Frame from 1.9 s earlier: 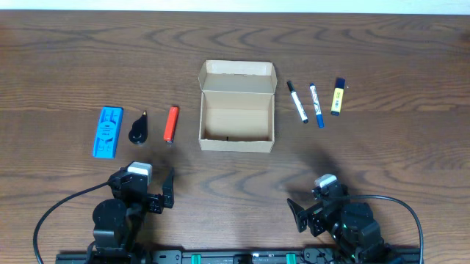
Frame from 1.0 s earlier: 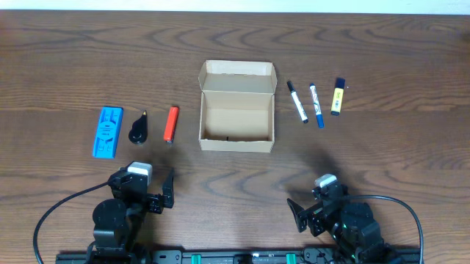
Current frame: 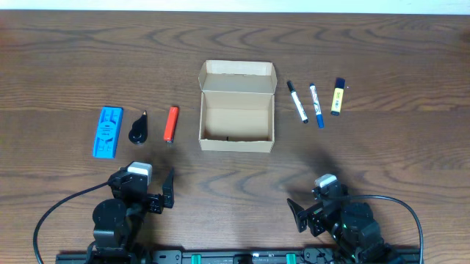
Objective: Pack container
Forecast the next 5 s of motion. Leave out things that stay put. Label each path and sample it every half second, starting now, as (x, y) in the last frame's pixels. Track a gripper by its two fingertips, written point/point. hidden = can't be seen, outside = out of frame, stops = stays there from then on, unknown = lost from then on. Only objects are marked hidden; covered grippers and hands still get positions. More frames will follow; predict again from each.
robot's left gripper: (137, 162)/(173, 170) (137, 162)/(173, 170) (137, 162)/(173, 170) (137, 162)/(173, 170) (137, 162)/(173, 170) (137, 162)/(173, 170) (137, 162)/(173, 170) (137, 162)/(173, 170) (138, 162)/(173, 170) (99, 144)/(142, 144) (107, 123)/(146, 124)

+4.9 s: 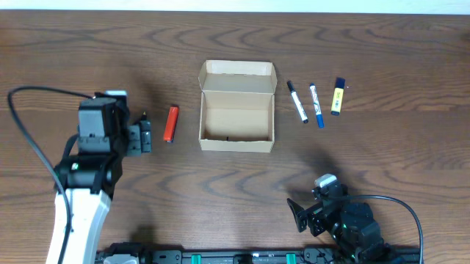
blue rectangular eraser: hidden (108, 132) (108, 132) (108, 132) (108, 132) (108, 129) (117, 116) (155, 78) hidden hidden hidden
robot's left gripper: (104, 125)/(143, 126) (89, 130)/(127, 128) (83, 123)/(119, 124) (91, 124)/(124, 127) (96, 125)/(123, 128) (101, 126)/(118, 127) (95, 102)/(114, 104) (175, 66)/(191, 77) (236, 87)/(244, 103) (241, 104)/(244, 121) (241, 115)/(242, 132)

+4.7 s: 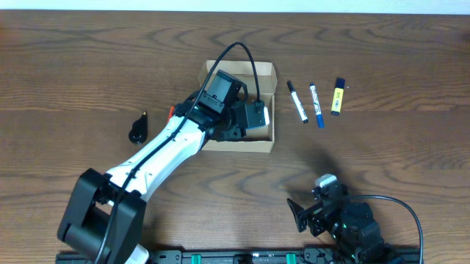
robot's left gripper: (241, 110)/(243, 127) (240, 116)/(240, 133) (238, 116)/(238, 134) (238, 114)/(238, 136) (243, 93)/(249, 120) (227, 94)/(242, 117) (177, 114)/(198, 131) (136, 107)/(163, 116) (152, 115)/(175, 124) (159, 120)/(179, 127) (165, 122)/(179, 127)

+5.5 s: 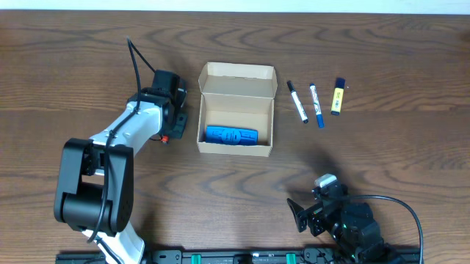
red stapler: (168, 124) hidden hidden hidden hidden hidden hidden hidden (236, 120) stops
robot's left gripper: (168, 124)/(172, 126) (175, 76)/(181, 79) (246, 111)/(247, 117) (242, 117)/(242, 122) (232, 108)/(232, 113) (233, 107)/(233, 116) (231, 104)/(232, 118) (222, 90)/(228, 104) (178, 104)/(190, 113) (157, 125)/(169, 131) (151, 121)/(186, 140)
robot's right gripper: (289, 200)/(320, 184) (289, 200)/(320, 184) (289, 200)/(320, 184) (289, 200)/(320, 184) (289, 200)/(320, 184) (289, 200)/(320, 184) (289, 200)/(320, 184) (289, 200)/(320, 184) (289, 200)/(320, 184) (289, 200)/(320, 184) (286, 189)/(315, 179)

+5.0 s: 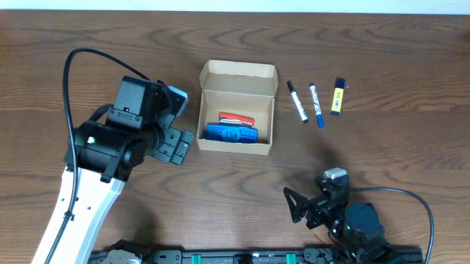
yellow highlighter: (338, 97) (338, 97) (338, 97) (338, 97) (338, 97) (338, 97) (339, 97) (340, 98) (325, 97) (286, 90) (268, 96)
robot's right gripper: (286, 189)/(315, 179) (282, 180)/(308, 171) (302, 147)/(338, 145) (329, 95)/(365, 102) (334, 80)/(366, 90) (332, 90)/(357, 99) (335, 93)/(351, 99) (338, 95)/(344, 98) (344, 76)/(351, 78) (283, 73)/(290, 74) (255, 103)/(262, 104)

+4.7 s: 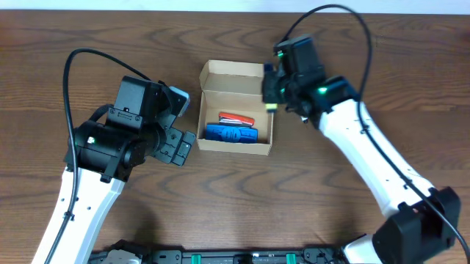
yellow highlighter: (270, 88) (267, 102) (263, 116) (260, 127) (262, 128) stops
robot's left gripper: (154, 122)/(189, 141) (154, 122)/(189, 141) (154, 122)/(189, 141) (154, 122)/(189, 141) (154, 122)/(189, 141) (154, 122)/(189, 141) (154, 122)/(189, 141) (154, 121)/(189, 140) (119, 112)/(159, 124) (117, 113)/(153, 121) (111, 119)/(145, 123)
robot's right gripper: (264, 87)/(271, 87) (257, 110)/(263, 110) (257, 120)/(264, 120) (257, 122)/(264, 123) (256, 122)/(265, 123) (252, 114)/(267, 116) (269, 95)/(293, 95) (302, 95)/(329, 92) (294, 98)/(333, 91) (294, 97)/(332, 90) (296, 113)/(334, 104)

